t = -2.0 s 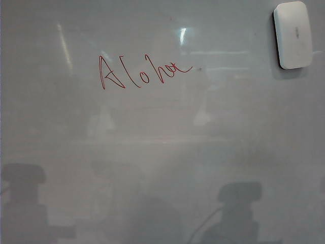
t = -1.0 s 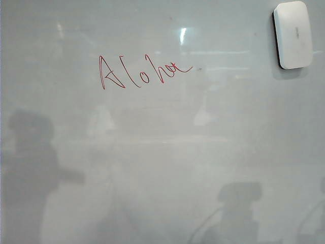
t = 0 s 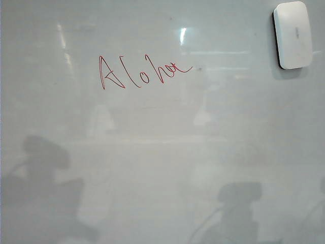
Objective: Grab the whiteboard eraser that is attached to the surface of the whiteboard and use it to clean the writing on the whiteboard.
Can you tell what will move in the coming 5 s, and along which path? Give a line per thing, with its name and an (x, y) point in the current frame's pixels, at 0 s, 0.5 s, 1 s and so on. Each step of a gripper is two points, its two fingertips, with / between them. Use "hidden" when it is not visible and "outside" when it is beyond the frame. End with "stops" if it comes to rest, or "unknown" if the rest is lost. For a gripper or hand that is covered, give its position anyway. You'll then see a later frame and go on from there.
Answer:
white whiteboard eraser: (293, 35) (293, 35) (293, 35) (293, 35) (293, 35) (293, 35) (293, 35) (292, 35) (289, 35) (283, 38) (282, 40)
black robot gripper: outside outside outside outside outside outside outside (282, 22)/(319, 19) (276, 31)/(310, 27) (266, 34)/(300, 27) (266, 40)/(298, 32)

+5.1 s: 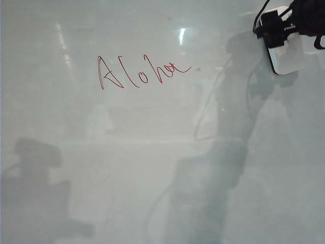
white whiteboard eraser: (282, 40) (283, 40) (273, 37) (211, 10) (139, 43) (120, 58) (115, 66) (115, 66) (116, 66) (124, 79) (133, 60)
black robot gripper: (266, 41)/(298, 33) (268, 48)/(300, 38) (259, 46)/(285, 28) (201, 23)/(220, 5) (135, 59)/(143, 28) (120, 75)/(123, 41) (116, 82)/(117, 49) (116, 82)/(115, 49) (115, 83)/(115, 50) (123, 95)/(120, 63) (133, 77)/(131, 44)

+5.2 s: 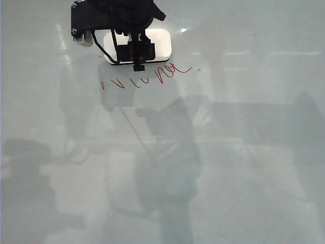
white whiteboard eraser: (138, 47) (156, 74) (178, 87) (160, 48) (130, 38) (109, 70) (107, 90) (114, 63) (112, 94) (119, 45) hidden
black robot gripper: (137, 63)/(136, 30) (157, 90)/(154, 58) (183, 103)/(176, 71) (165, 65)/(161, 30) (131, 55)/(129, 21) (108, 87)/(104, 54) (105, 108)/(100, 74) (110, 80)/(107, 47) (108, 111)/(105, 77) (102, 59)/(109, 34) outside

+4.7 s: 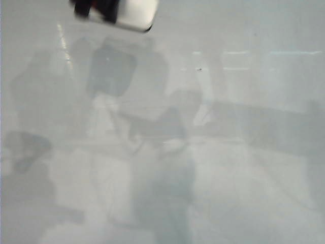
white whiteboard eraser: (123, 9) hidden hidden (314, 13) (296, 28) (273, 47) (276, 48) (279, 48) stops
black robot gripper: (99, 21)/(112, 0) outside outside (297, 10)/(324, 6) (279, 29)/(311, 26) (257, 50)/(290, 47) (257, 39)/(298, 37) (274, 12)/(317, 7) outside outside outside

